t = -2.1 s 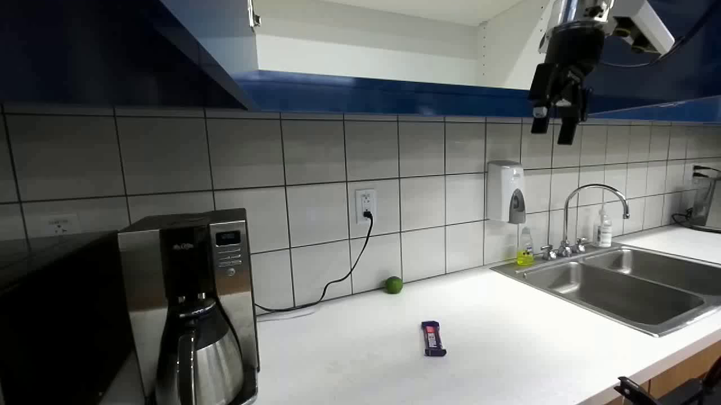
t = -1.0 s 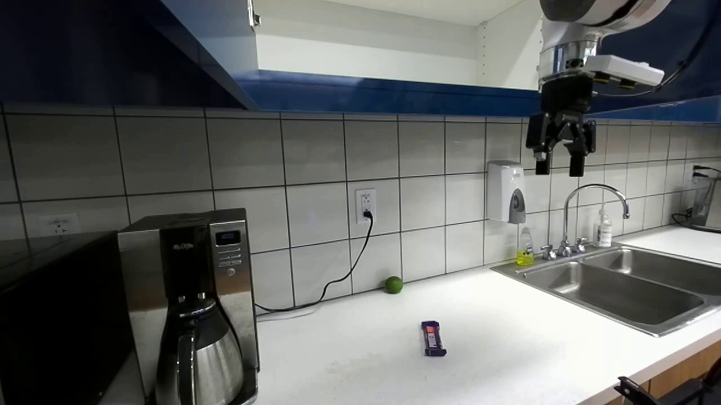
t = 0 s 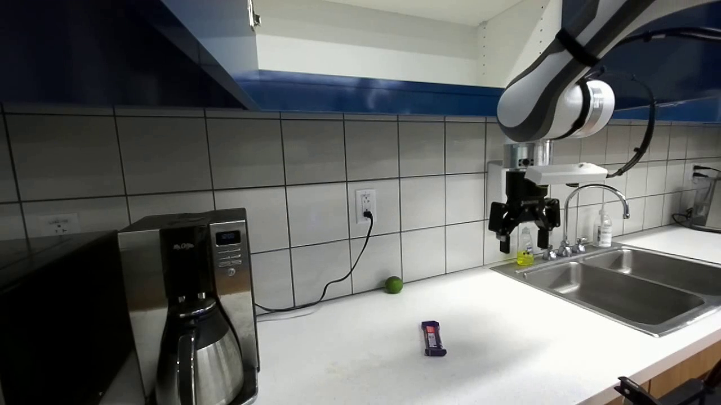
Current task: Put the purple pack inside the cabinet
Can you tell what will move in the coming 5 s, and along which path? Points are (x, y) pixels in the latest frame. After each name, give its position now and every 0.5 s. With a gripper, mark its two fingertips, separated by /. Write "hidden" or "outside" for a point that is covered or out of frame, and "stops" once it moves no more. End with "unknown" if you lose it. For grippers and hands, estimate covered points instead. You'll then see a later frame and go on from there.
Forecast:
gripper: (540, 247)/(507, 252) (519, 277)/(486, 283) (491, 297)/(460, 302) (471, 305)/(442, 311) (469, 304)/(440, 311) (470, 304)/(439, 309) (465, 312)/(433, 317) (463, 324)/(431, 330) (452, 325)/(420, 331) (450, 327)/(419, 334) (443, 333)/(426, 336)

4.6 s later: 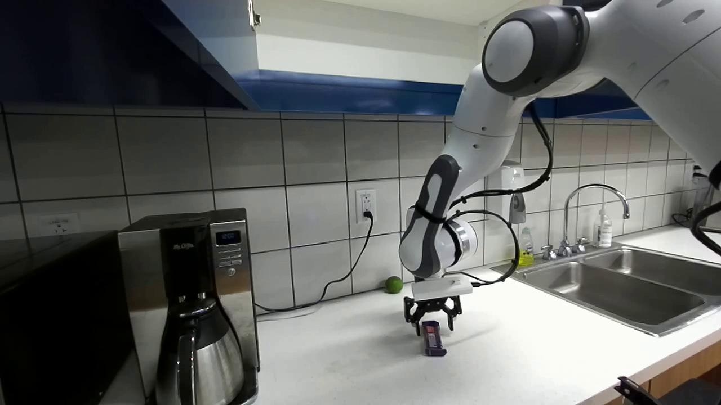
purple snack pack: (433, 339) (433, 333) (433, 327) (432, 320) (434, 297) (448, 284) (469, 270) (472, 241) (461, 205) (456, 171) (449, 134)
gripper: (450, 328)/(420, 334) (441, 333)/(427, 336) (441, 333)/(427, 335) (437, 316)/(424, 318) (436, 291)/(423, 294) (449, 279)/(435, 283) (471, 264)/(457, 267) (473, 233)/(457, 234) (462, 197)/(447, 198) (458, 163)/(442, 163) (450, 126)/(433, 125)

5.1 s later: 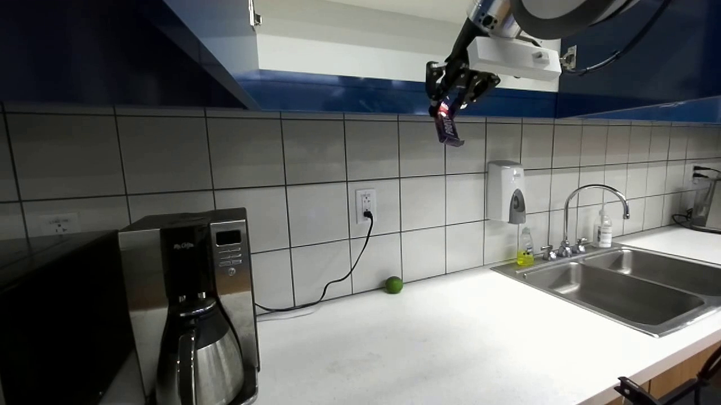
purple snack pack: (447, 124) (447, 81) (440, 59) (429, 50) (417, 58) (410, 67) (409, 79) stops
gripper: (448, 114)/(432, 113) (450, 71)/(433, 70) (449, 48)/(432, 47) (434, 44)/(419, 42) (422, 55)/(407, 54) (415, 65)/(401, 64) (420, 69)/(395, 68) (427, 65)/(395, 64) (441, 53)/(406, 51) (460, 47)/(423, 46) (475, 102)/(438, 100)

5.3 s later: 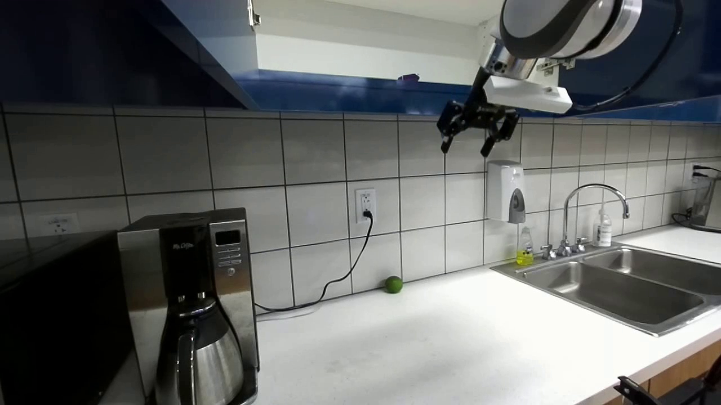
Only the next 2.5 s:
gripper: (482, 155)/(446, 153) (493, 218)/(459, 221) (497, 262)/(465, 271) (502, 284)/(471, 294) stops

